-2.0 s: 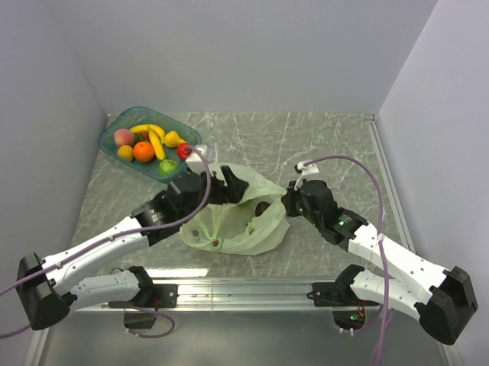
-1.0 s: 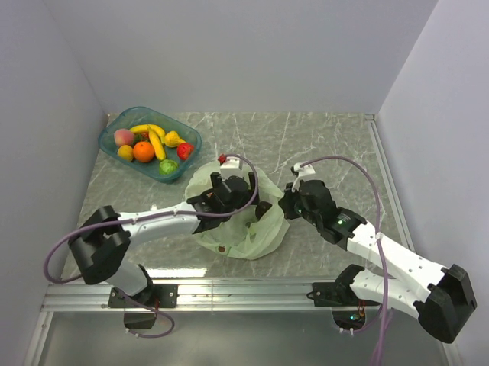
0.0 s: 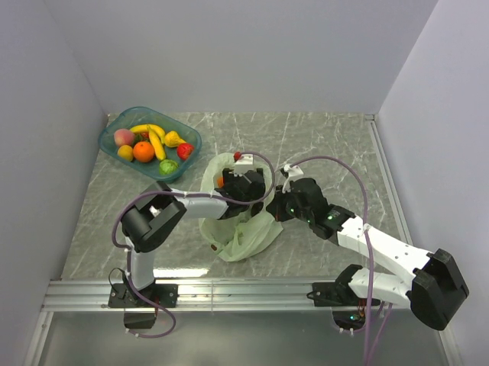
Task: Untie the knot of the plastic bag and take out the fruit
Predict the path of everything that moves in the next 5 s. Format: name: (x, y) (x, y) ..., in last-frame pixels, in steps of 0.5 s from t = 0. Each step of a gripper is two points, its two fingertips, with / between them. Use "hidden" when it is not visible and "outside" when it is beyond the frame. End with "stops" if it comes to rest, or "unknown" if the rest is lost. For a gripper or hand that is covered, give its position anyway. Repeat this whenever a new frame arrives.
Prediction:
small striped green watermelon: hidden (239, 180) (221, 165) (202, 151) (178, 145) (160, 150) (167, 149) stops
orange fruit: (225, 181) (216, 181) (217, 181) (219, 180) (220, 180) (220, 180) (220, 180) hidden (220, 182) hidden hidden
robot's left gripper: (235, 183)/(256, 183) (232, 181)/(255, 181) (243, 193)/(262, 200) (234, 160)/(255, 164) (154, 135)/(172, 122) (136, 134)/(156, 118) (168, 145)/(189, 134) (236, 207)/(256, 216) (263, 244)/(280, 259) (259, 228)/(279, 240) (247, 220)/(269, 228)
robot's right gripper: (266, 208)/(266, 208) (272, 205)/(272, 205) (275, 204)/(275, 204) (275, 205)/(275, 205) (275, 203)/(275, 203) (276, 203)/(276, 203) (279, 203)/(279, 203) (279, 203)/(282, 203) (270, 207)/(284, 206) (285, 228)/(285, 228) (284, 220)/(284, 220)

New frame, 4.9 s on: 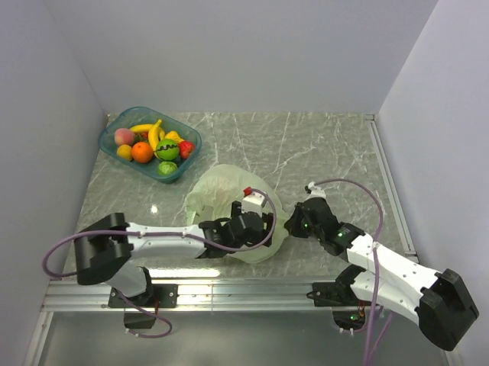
pale green plastic bag: (236, 213) (237, 213) (240, 212) (241, 212) (247, 211) (245, 211) (243, 212) (248, 214) (250, 214) (251, 213) (259, 211)
orange fruit: hidden hidden (222, 195) (221, 195) hidden (228, 187) (228, 188) (237, 200) (239, 199) (237, 198) (240, 201)
robot's left gripper: (250, 221)/(272, 230) (249, 206)/(271, 212) (258, 205)/(279, 211) (258, 208)/(272, 212) (246, 209)/(261, 215) (174, 146)/(189, 138) (142, 137)/(153, 126) (140, 139)/(157, 123) (190, 156)/(214, 153) (200, 201)/(223, 207) (227, 194)/(227, 194)
robot's right gripper: (285, 225)/(285, 225) (281, 216)/(281, 216) (281, 220)/(281, 220) (283, 219)/(283, 219) (295, 209)/(295, 209) (296, 212)/(296, 212) (293, 211)/(293, 211) (296, 200)/(296, 200) stops

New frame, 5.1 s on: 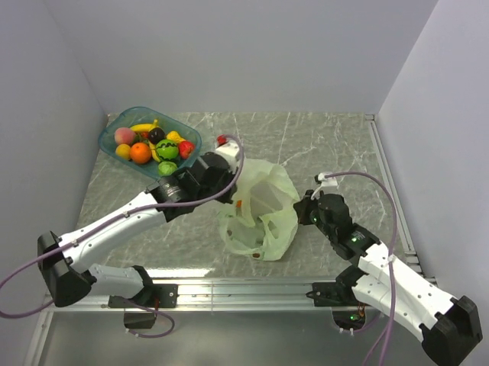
pale green plastic bag: (260, 210) (251, 213) (244, 213) (259, 217) (251, 215) (250, 216) (250, 212) (253, 201) (253, 199) (252, 202) (252, 206)
orange fruit: (241, 201) (270, 208) (270, 206) (269, 211) (270, 208) (271, 208) (273, 207) (276, 204) (267, 197) (223, 170) (178, 144)
robot's left gripper: (236, 189)/(236, 189) (219, 192)/(219, 192) (197, 200)/(222, 198) (239, 201)/(260, 205) (202, 191)/(230, 189) (237, 193)/(260, 195) (258, 198)/(280, 201) (269, 198)/(289, 203) (266, 200)/(285, 206) (262, 194)/(280, 203) (173, 134)/(193, 126)

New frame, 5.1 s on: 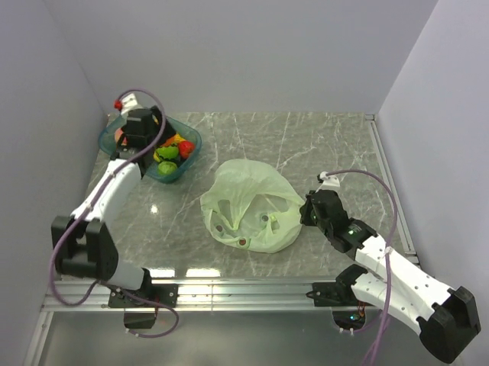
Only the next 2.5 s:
pale green plastic bag: (251, 207) (265, 202) (299, 194) (342, 191) (359, 191) (358, 191)
orange fruit: (167, 136) (146, 141) (145, 151) (147, 160) stops
robot's left gripper: (153, 137)/(171, 126) (125, 138)/(144, 122) (115, 133)/(137, 116) (83, 181)/(114, 168) (53, 212)/(86, 195) (52, 221)/(82, 202)
robot's right gripper: (301, 209)/(301, 209) (307, 204)/(307, 204) (349, 181)/(349, 181) (359, 181)/(378, 195) (386, 185)/(408, 197) (373, 185)/(397, 195)

